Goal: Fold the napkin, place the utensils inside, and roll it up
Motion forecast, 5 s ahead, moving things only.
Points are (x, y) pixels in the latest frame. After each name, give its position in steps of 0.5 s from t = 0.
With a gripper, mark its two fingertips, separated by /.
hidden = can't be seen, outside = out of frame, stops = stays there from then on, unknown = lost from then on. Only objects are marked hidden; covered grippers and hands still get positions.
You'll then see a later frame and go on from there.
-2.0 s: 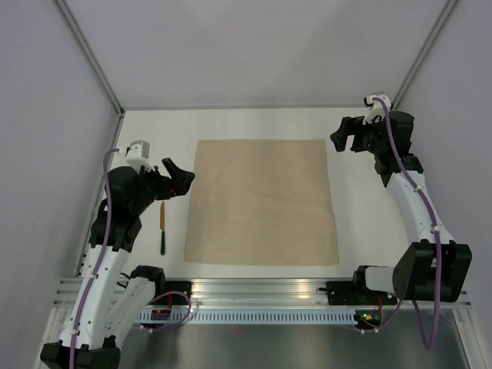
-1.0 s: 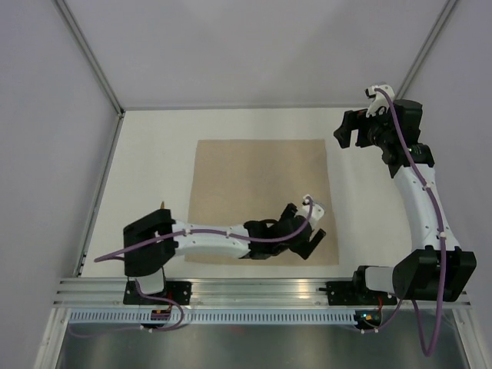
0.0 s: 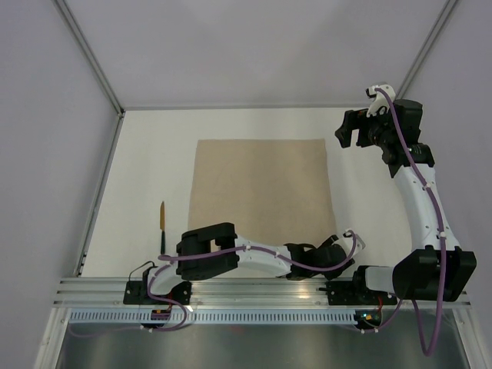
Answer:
beige cloth napkin: (261, 203) (264, 204) (264, 205) (258, 201) (250, 193) (245, 188) (242, 186) (240, 184) stops
robot's left gripper: (332, 255)/(340, 266) (336, 258)/(337, 259) (338, 255)/(338, 255) (311, 213)/(311, 213) (268, 177)/(268, 177) (242, 158)/(242, 158) (229, 149)/(229, 149) (222, 144)/(222, 144) (217, 138)/(217, 138) (215, 140)/(215, 140) (213, 138)/(213, 138)
robot's right gripper: (338, 132)/(363, 126) (337, 132)/(363, 126) (337, 133)/(362, 127) (334, 136)/(358, 131) (331, 140)/(354, 135) stops

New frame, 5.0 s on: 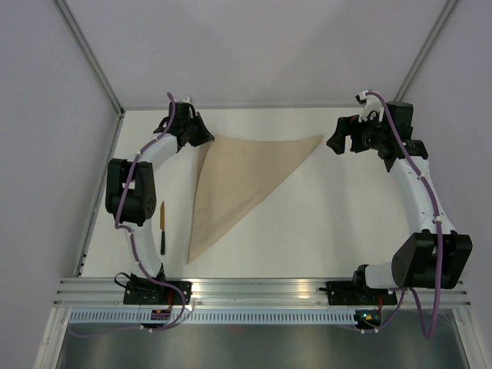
gold knife with dark handle: (162, 228) (162, 228) (162, 228) (162, 228) (162, 228) (163, 228) (165, 228) (170, 218) (174, 210) stops
robot's left gripper: (213, 138)/(213, 138) (212, 140)/(212, 140) (204, 142)/(217, 136) (175, 161)/(191, 152) (157, 226)/(168, 213) (155, 235)/(166, 223) (162, 231)/(168, 226) (167, 216)/(169, 214) (166, 205)/(172, 201) (170, 220)/(177, 212) (172, 221)/(178, 214)
robot's right gripper: (329, 142)/(351, 136) (328, 142)/(350, 137) (328, 143)/(350, 137) (325, 149)/(345, 142) (319, 158)/(337, 151) (317, 165)/(335, 158) (317, 167)/(334, 159) (318, 168)/(335, 161) stops

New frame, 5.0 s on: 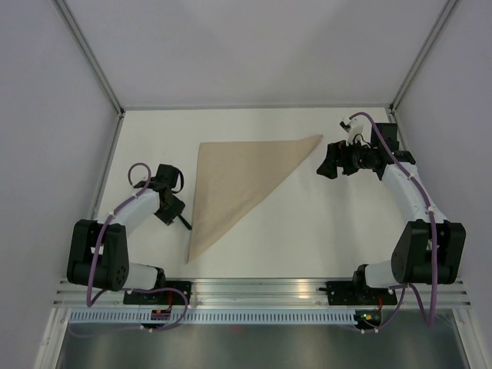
gold knife with dark handle: (174, 210) (174, 210) (172, 208) (191, 182) (224, 176) (253, 183) (259, 192) stops
robot's left gripper: (172, 221)/(178, 213) (175, 218)/(179, 214) (176, 213)/(176, 213) (176, 188)/(176, 188) (231, 172)/(231, 172) (252, 186)/(252, 186) (256, 196)/(256, 196) (258, 196)/(258, 196) (256, 195)/(259, 198) (254, 192)/(262, 199) (250, 172)/(261, 178)
robot's right gripper: (318, 170)/(336, 163) (318, 170)/(336, 163) (318, 170)/(336, 163) (318, 170)/(336, 163) (322, 169)/(340, 161) (325, 165)/(345, 157) (326, 164)/(347, 155) (326, 165)/(346, 157) (326, 165)/(346, 157) (326, 165)/(346, 157) (322, 166)/(341, 157)

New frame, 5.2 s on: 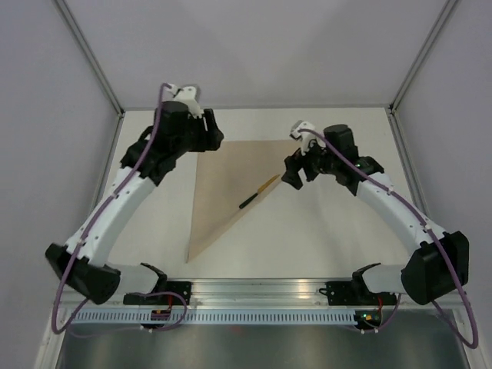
robot's left gripper: (207, 136)/(224, 136) (170, 143)/(188, 138) (168, 148)/(185, 142) (168, 148)/(185, 143) (168, 149)/(186, 143) (168, 149)/(186, 143) (167, 149)/(185, 143) (167, 149)/(185, 143) (172, 148)/(190, 143) (183, 143)/(200, 138) (192, 144)/(209, 140)
robot's right gripper: (283, 177)/(298, 161) (212, 249)/(214, 228) (192, 259)/(193, 242) (188, 263)/(189, 250) (186, 263)/(187, 251) (186, 261)/(187, 252) (184, 255)/(184, 252) (185, 244)/(185, 242) (193, 218)/(194, 216) (221, 190)/(221, 189) (247, 168)/(249, 166)

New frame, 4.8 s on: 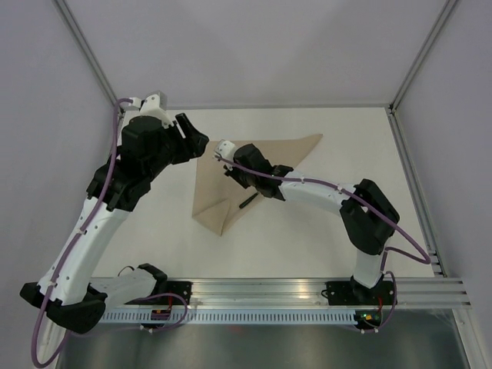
beige cloth napkin: (241, 177) (241, 177) (241, 177) (241, 177) (241, 177) (241, 177) (241, 176) (245, 172) (248, 169) stops
robot's left gripper: (190, 142)/(207, 138) (192, 146)/(209, 142) (191, 146)/(208, 142) (182, 146)/(200, 141) (174, 145)/(192, 139) (173, 144)/(191, 138) (173, 143)/(191, 137) (174, 141)/(192, 135) (183, 139)/(201, 133) (189, 137)/(207, 133) (191, 136)/(208, 131)
robot's right gripper: (238, 172)/(239, 171) (232, 183)/(237, 177) (225, 203)/(231, 194) (223, 205)/(230, 196) (225, 204)/(228, 199) (224, 200)/(225, 199) (223, 190)/(223, 190) (236, 168)/(236, 168) (263, 155)/(263, 155) (278, 155)/(278, 155) (281, 166)/(281, 166)

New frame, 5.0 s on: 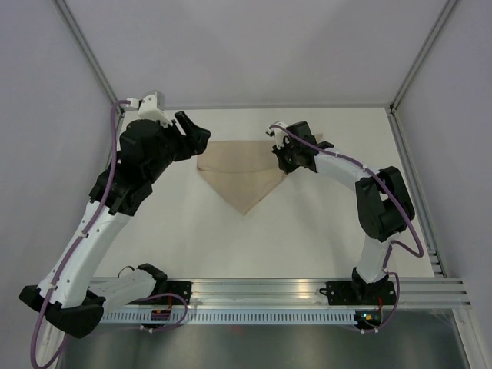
beige cloth napkin: (250, 167) (250, 167) (250, 167) (250, 167) (250, 167) (250, 167) (248, 168) (245, 169) (242, 170) stops
robot's left gripper: (191, 136)/(209, 132) (197, 142)/(214, 137) (206, 152)/(222, 148) (209, 153)/(225, 149) (210, 154)/(225, 150) (210, 154)/(225, 150) (211, 159)/(226, 155) (220, 186)/(228, 183) (225, 189)/(230, 187) stops
robot's right gripper: (281, 166)/(281, 166) (282, 167)/(292, 160) (309, 139)/(321, 138) (317, 141)/(327, 146) (315, 137)/(322, 141) (317, 136)/(318, 137) (301, 126)/(301, 126) (277, 137)/(277, 137) (257, 148)/(257, 148) (253, 178)/(253, 178) (252, 193)/(252, 193)

